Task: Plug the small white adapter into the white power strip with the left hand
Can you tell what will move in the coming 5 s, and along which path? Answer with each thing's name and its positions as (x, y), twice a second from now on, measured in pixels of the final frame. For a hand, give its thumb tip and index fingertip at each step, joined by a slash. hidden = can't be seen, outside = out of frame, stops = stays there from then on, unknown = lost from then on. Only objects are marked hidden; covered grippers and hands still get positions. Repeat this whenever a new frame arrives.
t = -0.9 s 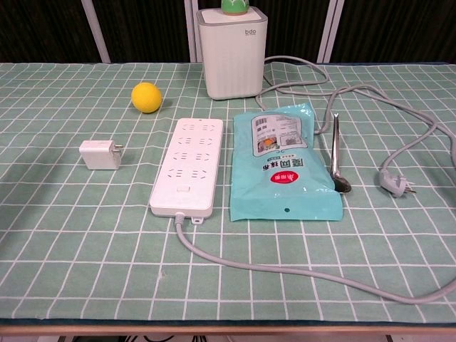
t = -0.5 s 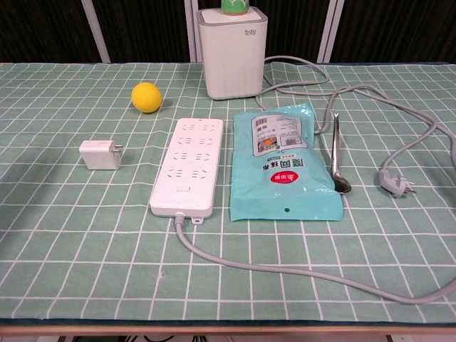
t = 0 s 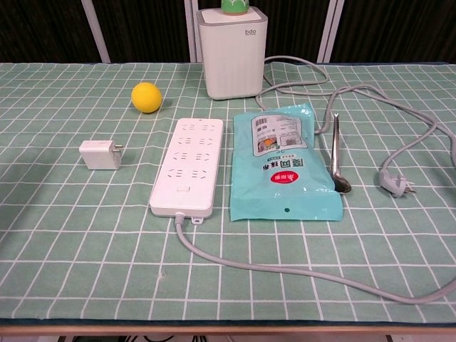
small white adapter: (101, 155) (101, 155) (101, 155) (101, 155) (103, 154) (112, 151) (125, 154) (125, 154) (125, 154) (125, 154) (126, 142)
left robot hand: outside (0, 153)/(16, 115) (30, 168)/(50, 133) (48, 177)/(70, 143) (59, 179)/(81, 145) (73, 175)/(95, 139) (88, 175)/(113, 140) (85, 171)/(110, 123) (104, 162)/(124, 129) (121, 163)/(134, 142) (126, 151)/(135, 132)

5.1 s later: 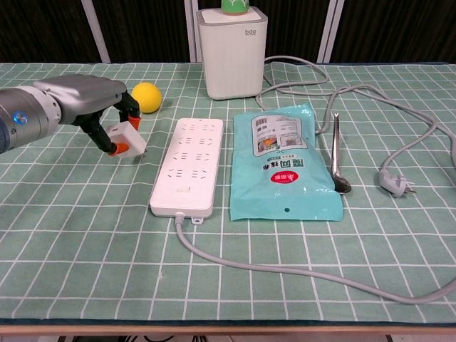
small white adapter: (126, 140) (143, 105) (162, 102) (161, 107) (168, 116) (176, 118) (179, 122) (181, 126) (181, 127) stops
left robot hand: (127, 148)/(135, 128) (143, 112)/(154, 95) (164, 109)/(175, 93) (162, 115)/(175, 98) (169, 124)/(181, 106) (177, 126)/(190, 108) (179, 130)/(192, 113) (181, 134)/(195, 117) (181, 137)/(195, 121) (182, 140)/(196, 125) (185, 144)/(199, 129)

